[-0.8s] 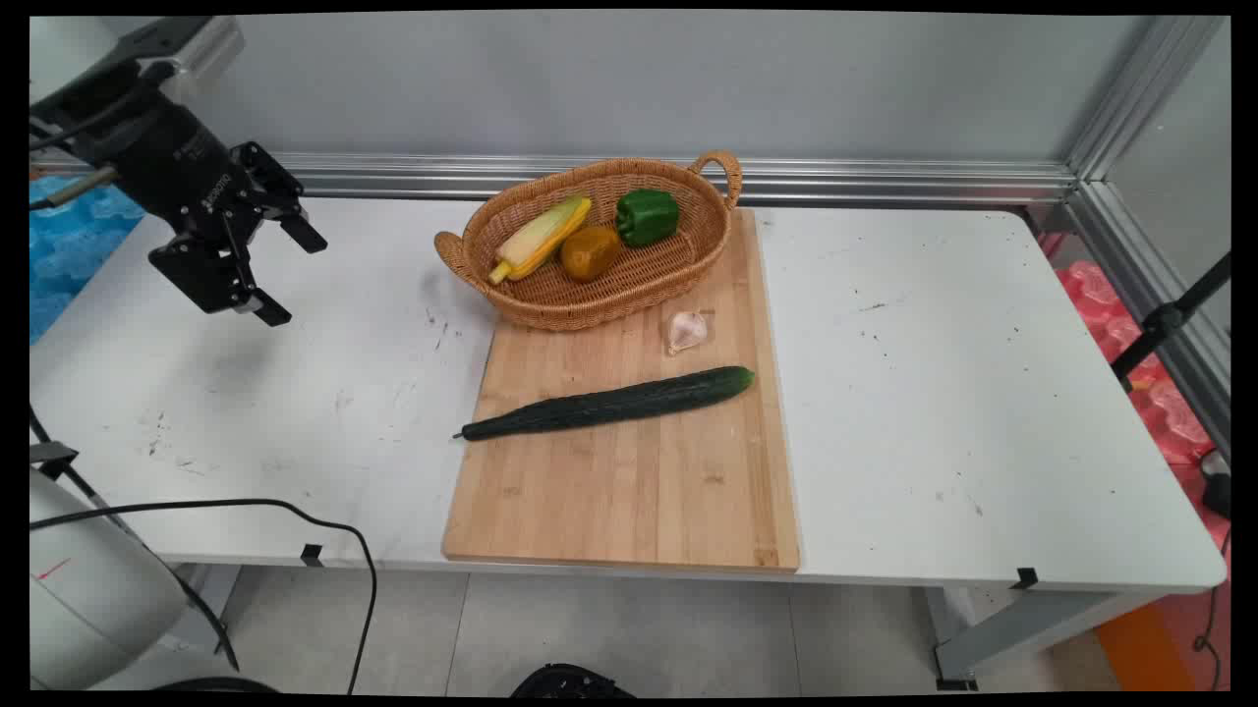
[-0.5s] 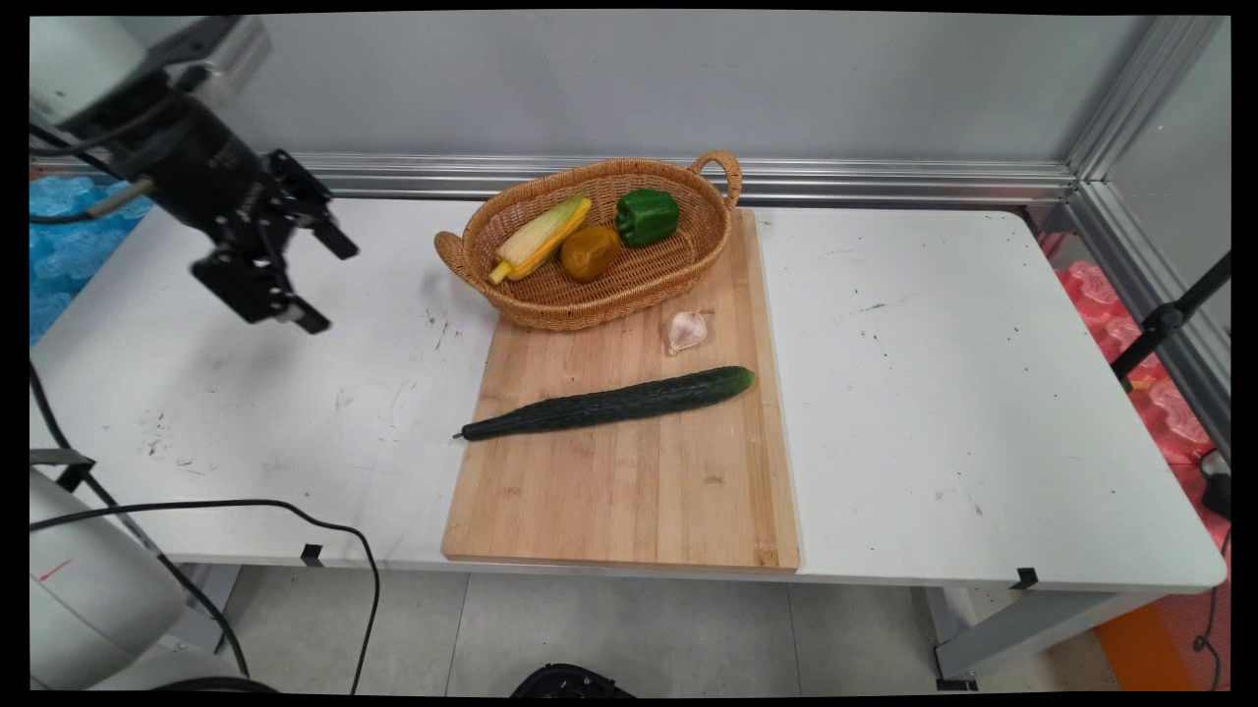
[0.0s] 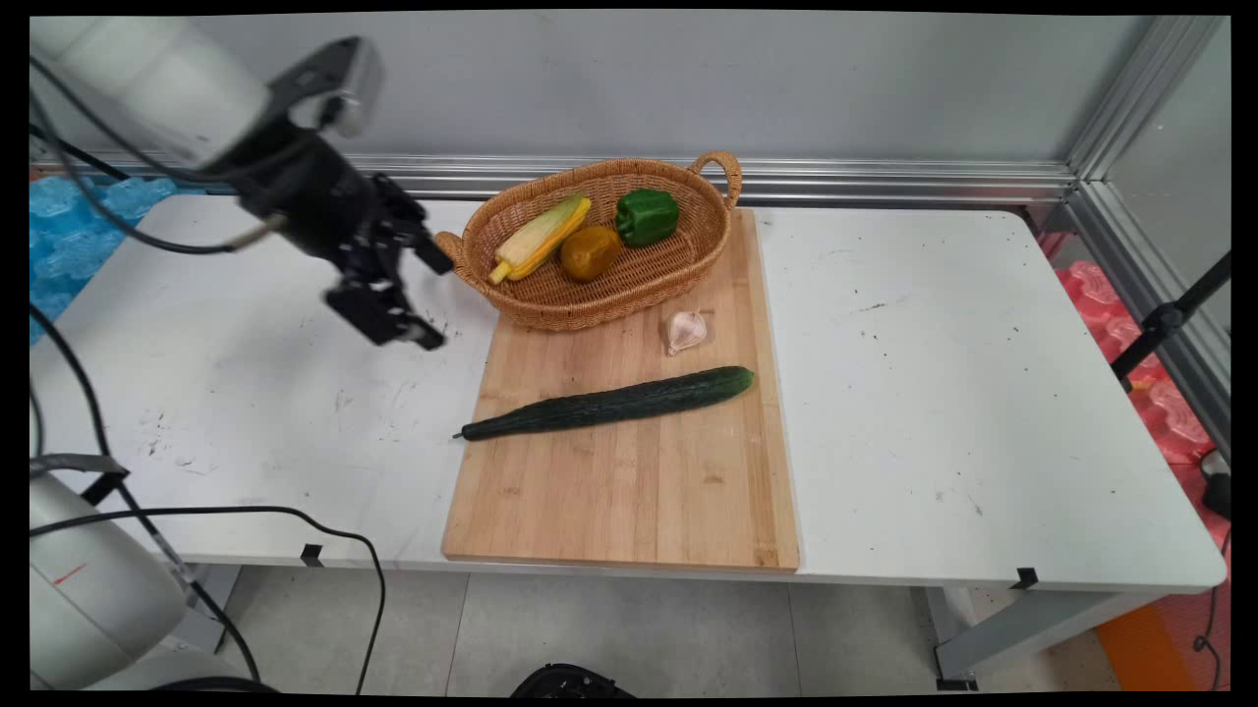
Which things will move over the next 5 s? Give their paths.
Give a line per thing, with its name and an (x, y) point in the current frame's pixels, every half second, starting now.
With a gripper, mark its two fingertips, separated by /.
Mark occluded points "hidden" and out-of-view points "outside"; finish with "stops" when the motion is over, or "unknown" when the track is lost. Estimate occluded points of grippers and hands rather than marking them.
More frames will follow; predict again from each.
dark green cucumber: (621, 403) (621, 403) (621, 403) (621, 403) (620, 393) (618, 359) (615, 325) (619, 275) (635, 212) (647, 206) (637, 237)
black robot gripper: (436, 344)/(444, 267) (541, 369)/(536, 295) (574, 394)/(565, 329) (601, 418)/(588, 363) (621, 426)/(606, 380) (620, 387)/(606, 345) (620, 348)/(607, 310) (623, 294)/(610, 260) (634, 229)/(621, 198) (645, 222)/(632, 192) (635, 251)/(624, 224)

